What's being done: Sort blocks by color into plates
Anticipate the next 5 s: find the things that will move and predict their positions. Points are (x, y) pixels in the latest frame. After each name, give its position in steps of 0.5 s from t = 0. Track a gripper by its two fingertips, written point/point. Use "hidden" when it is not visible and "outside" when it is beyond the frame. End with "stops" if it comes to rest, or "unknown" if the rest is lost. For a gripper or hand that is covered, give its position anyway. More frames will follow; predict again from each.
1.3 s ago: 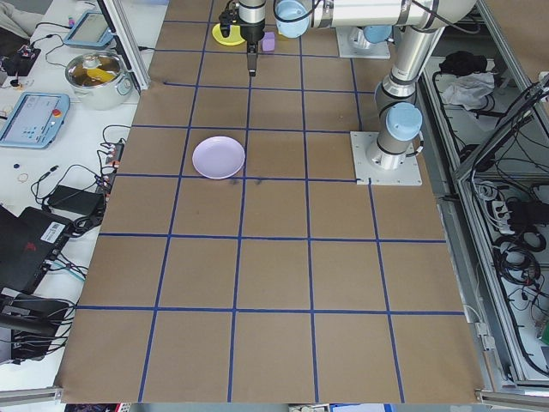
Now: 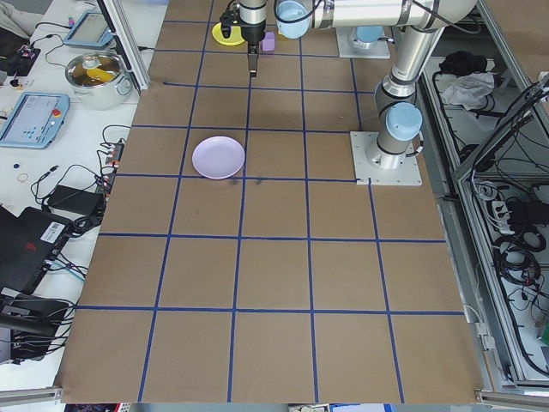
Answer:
yellow block: hidden hidden hidden hidden (271, 17) (240, 29) stops

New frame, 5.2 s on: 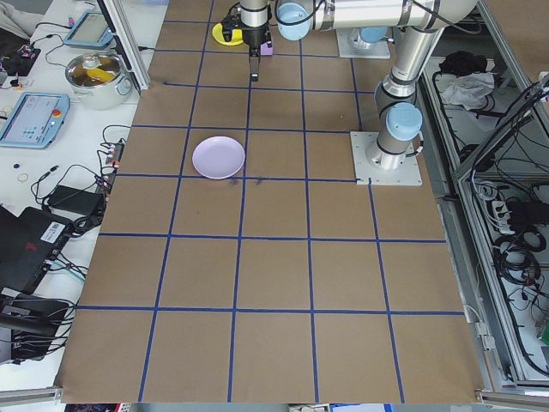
purple block: (266, 46) (270, 63) (275, 80) (276, 93) (272, 98) stops
left gripper: (255, 82)/(255, 76) (254, 82)/(254, 76) (254, 83)/(254, 77) (254, 83)/(254, 77) (255, 84)/(255, 78) (263, 81)/(262, 75) (276, 77)/(274, 71) (274, 87)/(272, 80) (270, 98)/(268, 90) stops
right gripper: (269, 47)/(265, 40) (275, 65)/(271, 58) (281, 82)/(277, 75) (283, 89)/(280, 81) (276, 71)/(274, 64) outside outside outside outside outside outside

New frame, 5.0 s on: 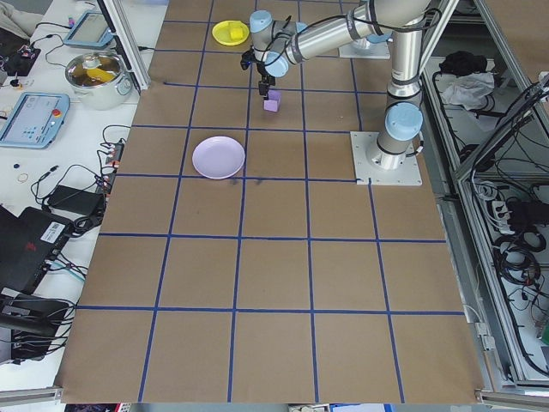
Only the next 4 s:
purple block: (272, 100) (272, 100) (273, 100) (267, 104) (248, 119) (229, 133) (209, 150) (207, 153) (214, 148)
left gripper: (266, 100)/(264, 93) (268, 101)/(266, 94) (270, 101)/(268, 95) (265, 107)/(263, 100) (246, 122)/(245, 114) (227, 136)/(226, 129) (213, 149)/(210, 142) (218, 137)/(215, 130) (232, 111)/(231, 104)

